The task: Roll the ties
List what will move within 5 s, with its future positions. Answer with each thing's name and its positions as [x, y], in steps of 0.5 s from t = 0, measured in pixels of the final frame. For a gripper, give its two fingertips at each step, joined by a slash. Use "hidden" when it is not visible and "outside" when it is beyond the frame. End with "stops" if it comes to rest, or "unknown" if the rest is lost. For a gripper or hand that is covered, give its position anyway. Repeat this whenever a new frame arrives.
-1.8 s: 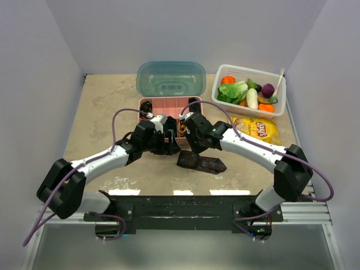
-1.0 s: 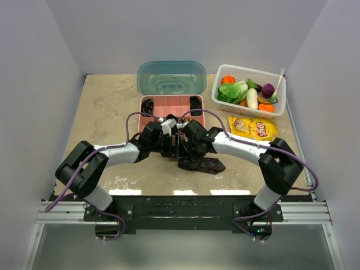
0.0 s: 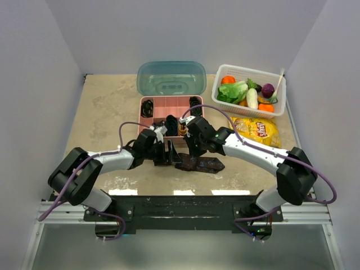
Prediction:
dark patterned tie: [198, 163] [197, 164] [197, 164] [196, 165] [191, 161] [187, 160] [183, 162] [173, 162] [161, 160] [161, 160] [164, 162]
robot's left gripper: [171, 163]/[182, 161] [176, 164]/[185, 162] [180, 163]/[187, 161] [181, 164]/[184, 163] [175, 159]/[179, 159] [170, 159]/[175, 159] [167, 157]/[171, 157] [158, 156]/[164, 157] [146, 151]/[152, 153] [148, 152]/[154, 155] [156, 155]/[161, 158]
robot's right gripper: [190, 154]/[191, 154] [192, 161]/[192, 161] [192, 163]/[192, 163] [190, 163]/[190, 163] [190, 160]/[190, 160] [192, 160]/[192, 160] [187, 165]/[187, 165] [186, 168]/[186, 168] [187, 159]/[187, 159] [195, 152]/[195, 152] [201, 154]/[201, 154]

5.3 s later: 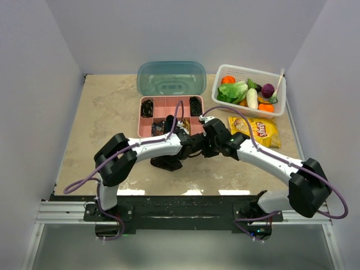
dark patterned tie: [166, 163] [158, 162] [151, 161] [158, 160] [162, 159] [164, 157] stops
robot's left gripper: [157, 155]/[162, 158] [141, 155]/[146, 157] [141, 155]/[145, 158] [152, 155]/[156, 158] [160, 156]/[173, 163] [161, 144]/[179, 149] [139, 147]/[153, 143] [142, 159]/[152, 153] [151, 157]/[160, 152] [159, 157]/[167, 154] [164, 159]/[169, 156]
robot's right gripper: [202, 153]/[202, 153] [202, 151]/[202, 151] [204, 150]/[204, 150] [204, 151]/[204, 151] [204, 152]/[204, 152] [200, 152]/[201, 152] [175, 147]/[175, 147] [170, 150]/[170, 150] [170, 152]/[170, 152] [173, 156]/[173, 155] [174, 157]/[174, 157]

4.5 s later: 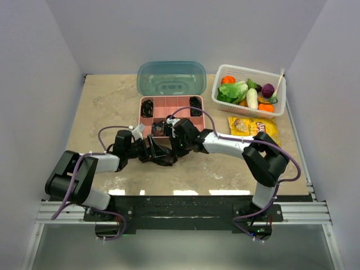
dark patterned tie: [164, 156] [165, 158] [167, 159] [169, 156] [173, 151] [174, 151] [174, 152] [175, 152] [176, 152] [177, 150] [176, 128]
robot's left gripper: [159, 157]/[167, 154] [164, 159]/[169, 156] [164, 162]/[169, 160] [165, 157]/[170, 155] [168, 150]/[173, 150] [170, 150]/[173, 150] [171, 151]/[174, 151] [172, 150]/[175, 150] [173, 150]/[176, 150] [167, 146]/[177, 146] [144, 115]/[160, 114]
robot's right gripper: [173, 156]/[173, 155] [174, 157]/[174, 157] [173, 151]/[177, 149] [175, 152]/[188, 146] [175, 151]/[184, 141] [173, 155]/[179, 146] [172, 158]/[176, 151] [171, 159]/[174, 154] [171, 158]/[172, 157] [171, 156]/[172, 155] [166, 141]/[168, 139]

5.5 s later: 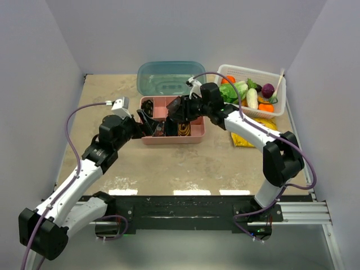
dark patterned tie: [175, 107] [192, 111] [197, 120] [197, 121] [198, 123] [206, 127] [209, 128] [211, 128] stops
pink compartment box: [172, 120] [172, 120] [172, 120] [172, 120] [172, 120] [180, 121] [183, 121] stops
robot's left gripper: [142, 124]/[158, 122] [145, 127]/[161, 125] [145, 130]/[161, 128] [146, 132]/[162, 130] stops
robot's right gripper: [173, 117]/[177, 116] [190, 117]/[195, 117] [193, 122]/[199, 122] [195, 123]/[200, 123] [195, 123]/[201, 123] [204, 126]/[210, 126] [206, 128]/[212, 127] [203, 127]/[215, 126] [202, 131]/[218, 128] [202, 124]/[220, 122] [204, 120]/[222, 117]

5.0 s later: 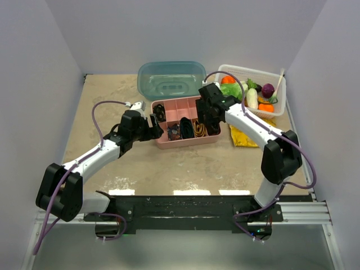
robot's right gripper: [204, 120]/[222, 117] [207, 120]/[221, 118] [212, 120]/[215, 119] [211, 122]/[214, 121] [208, 125]/[211, 124] [205, 125]/[217, 121] [200, 119]/[213, 114] [201, 110]/[212, 107] [207, 115]/[208, 114] [207, 117]/[208, 116] [208, 122]/[213, 120]

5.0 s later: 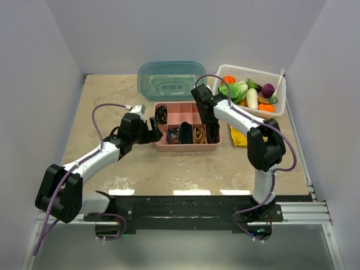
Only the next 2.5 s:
robot's left gripper: [148, 136]/[162, 134] [148, 137]/[162, 135] [148, 135]/[163, 134] [149, 136]/[163, 134] [148, 134]/[163, 132] [140, 120]/[156, 119]
robot's right gripper: [208, 122]/[213, 120] [209, 123]/[215, 121] [210, 126]/[213, 126] [209, 131]/[211, 131] [204, 119]/[218, 116] [209, 101]/[231, 99]

